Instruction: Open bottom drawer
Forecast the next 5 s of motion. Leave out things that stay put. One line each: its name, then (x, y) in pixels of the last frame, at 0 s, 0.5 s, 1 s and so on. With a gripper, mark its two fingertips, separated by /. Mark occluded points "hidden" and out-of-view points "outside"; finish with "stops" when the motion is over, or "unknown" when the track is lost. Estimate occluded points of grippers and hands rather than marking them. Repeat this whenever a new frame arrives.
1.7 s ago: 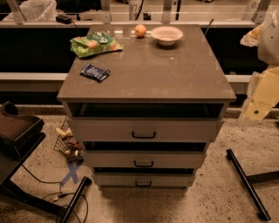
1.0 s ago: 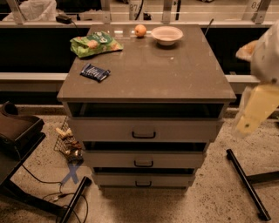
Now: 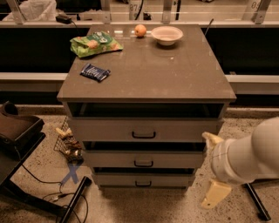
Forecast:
robot gripper with yellow fingers: (203, 135)/(204, 206) (202, 134)/(200, 205) (196, 145)/(193, 211) (186, 162)/(184, 220) (183, 167)/(184, 221) (182, 167)/(184, 218) (179, 168)/(180, 219) (166, 172)/(165, 221) (157, 174)/(155, 221) (151, 175)/(149, 221) (151, 173)/(152, 219)

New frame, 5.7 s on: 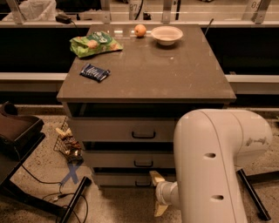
robot gripper with yellow fingers: (151, 172)/(156, 216) (150, 176)/(152, 220) (154, 179)/(150, 221) (156, 176)/(147, 217) (154, 176)/(145, 215) (151, 177)/(143, 216) (142, 176)/(138, 212) (141, 175)/(139, 210) (141, 175)/(140, 208) (140, 175)/(140, 206) (140, 175)/(140, 206)

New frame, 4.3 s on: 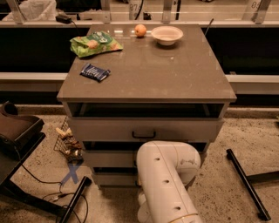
robot gripper with yellow fingers: (140, 175)/(140, 206) (140, 175)/(140, 206) (140, 175)/(139, 205) (140, 175)/(140, 205) (142, 178)/(142, 208) (144, 178)/(144, 208) (145, 179)/(145, 208) (150, 180)/(149, 210) (159, 180)/(157, 212) (165, 180)/(162, 213) (160, 181)/(158, 213)

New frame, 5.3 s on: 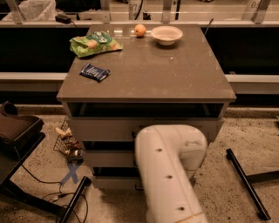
robot gripper with yellow fingers: (153, 181)/(152, 213) (143, 179)/(141, 210) (140, 179)/(138, 209) (140, 179)/(139, 209) (142, 179)/(140, 209) (143, 180)/(142, 209) (143, 180)/(143, 209) (144, 180)/(145, 209) (144, 180)/(145, 209) (143, 180)/(143, 209) (141, 181)/(141, 209)

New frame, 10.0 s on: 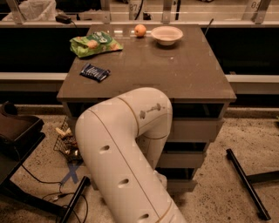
robot gripper with yellow fingers: (139, 177)/(137, 206) (142, 177)/(141, 206) (146, 179)/(146, 207) (147, 179)/(147, 208) (147, 179)/(147, 208) (147, 179)/(147, 208) (147, 179)/(147, 208) (142, 178)/(141, 207) (138, 177)/(138, 206) (135, 176)/(134, 205) (138, 176)/(137, 205)

